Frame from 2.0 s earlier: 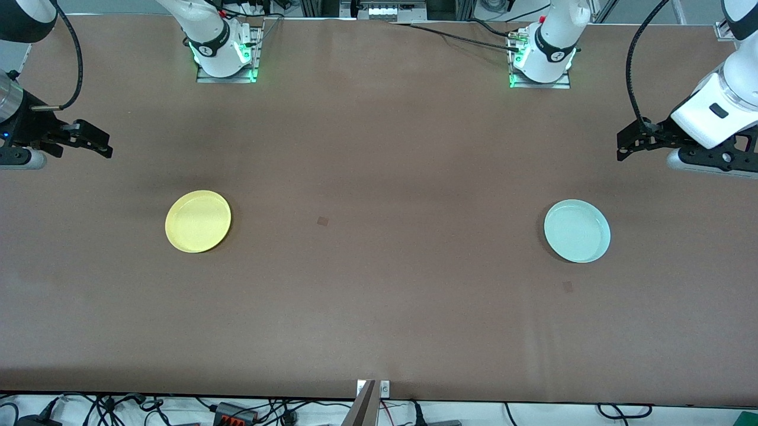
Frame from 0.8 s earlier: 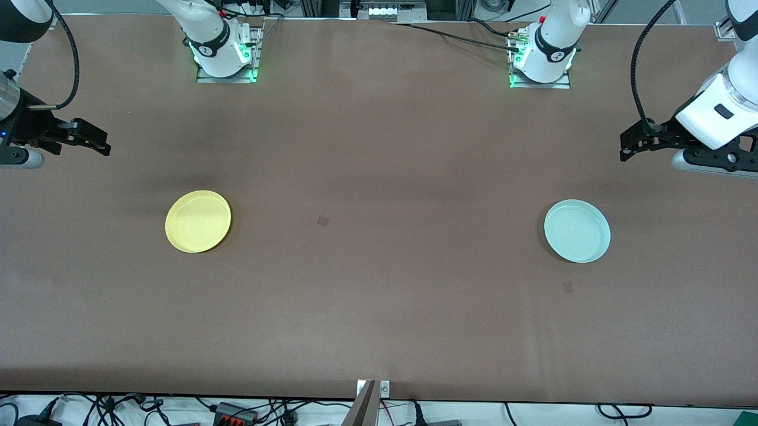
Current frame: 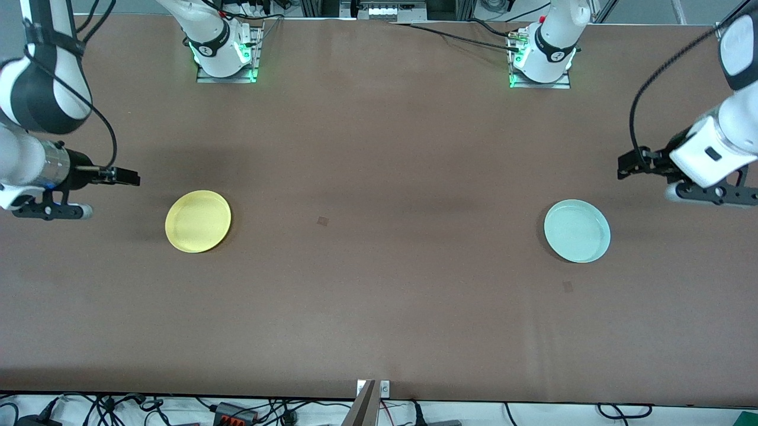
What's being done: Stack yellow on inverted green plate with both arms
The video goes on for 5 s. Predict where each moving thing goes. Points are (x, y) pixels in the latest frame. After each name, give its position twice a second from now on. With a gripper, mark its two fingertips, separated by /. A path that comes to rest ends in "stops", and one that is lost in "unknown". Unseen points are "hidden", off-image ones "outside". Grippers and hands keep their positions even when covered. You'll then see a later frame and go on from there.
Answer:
yellow plate: (198, 221) (198, 221) (198, 221) (196, 221) (193, 220) (192, 220) (192, 220) (192, 220) (193, 219) (188, 217) (183, 216)
pale green plate: (577, 231) (577, 231) (577, 231) (577, 231) (577, 231) (577, 231) (580, 246) (538, 238) (495, 230) (471, 221) (446, 213)
robot's left gripper: (621, 176)/(666, 180) (631, 205)/(669, 206) (616, 226)/(647, 230) (602, 230)/(619, 234) (603, 235)/(609, 237) (605, 237)/(605, 237) (614, 256)/(615, 256) (586, 247)/(587, 248) (528, 219)/(529, 219) (485, 199)/(485, 199) (452, 196)/(453, 195)
robot's right gripper: (98, 180)/(136, 182) (122, 192)/(155, 195) (139, 204)/(169, 207) (153, 207)/(180, 211) (161, 208)/(177, 210) (163, 209)/(176, 210) (162, 211)/(174, 213) (163, 212)/(172, 213) (164, 213)/(165, 213) (158, 207)/(158, 207) (143, 211)/(144, 211)

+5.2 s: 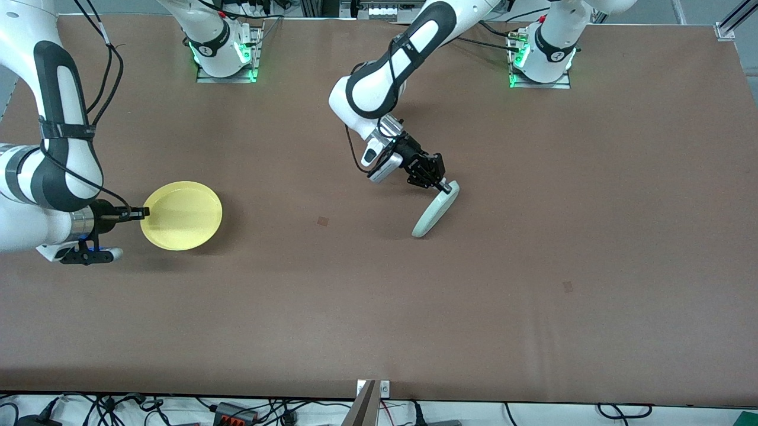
yellow plate: (181, 215) (193, 214) (205, 213) (230, 212) (266, 204) (336, 193) (391, 188) (407, 195) (415, 199) (418, 202) (419, 205)
pale green plate: (436, 209) (421, 208) (407, 207) (414, 206) stops
robot's left gripper: (450, 193)/(450, 193) (429, 192)/(438, 187) (381, 203)/(411, 197) (373, 210)/(404, 203) (408, 223)/(442, 215) (483, 222)/(523, 222) (526, 198)/(568, 200) (541, 195)/(584, 196) (578, 184)/(624, 194) (601, 174)/(647, 186) (602, 163)/(646, 172)
robot's right gripper: (144, 211)/(145, 211) (149, 210)/(150, 210) (166, 211)/(167, 211) (187, 215)/(188, 215) (227, 206)/(228, 206) (303, 195)/(304, 195) (361, 185)/(362, 185) (375, 191)/(376, 191) (382, 193)/(383, 193) (387, 198)/(388, 198) (375, 201)/(391, 201)

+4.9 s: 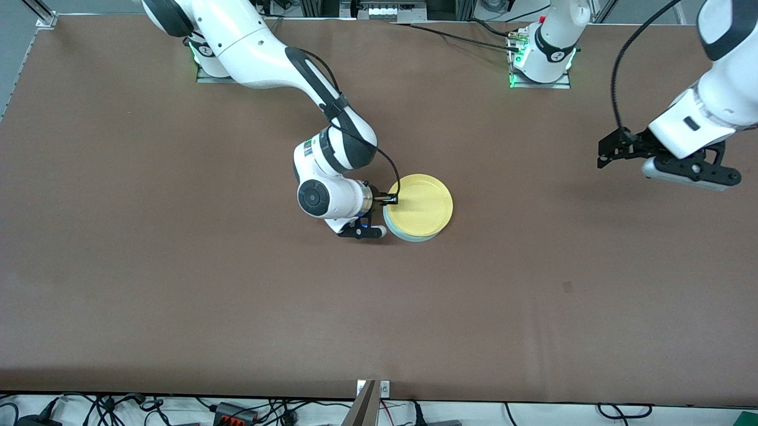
robot's left gripper: (600, 165)/(645, 174) (627, 152)/(672, 160) (632, 153)/(679, 155) (633, 164)/(681, 166) (620, 162)/(669, 166) stops
robot's right gripper: (379, 200)/(392, 200) (325, 210)/(358, 210) (255, 216)/(293, 217) (193, 228)/(233, 232) (110, 218)/(154, 222) (35, 199)/(83, 202) (24, 185)/(74, 186) (42, 159)/(89, 158) stops

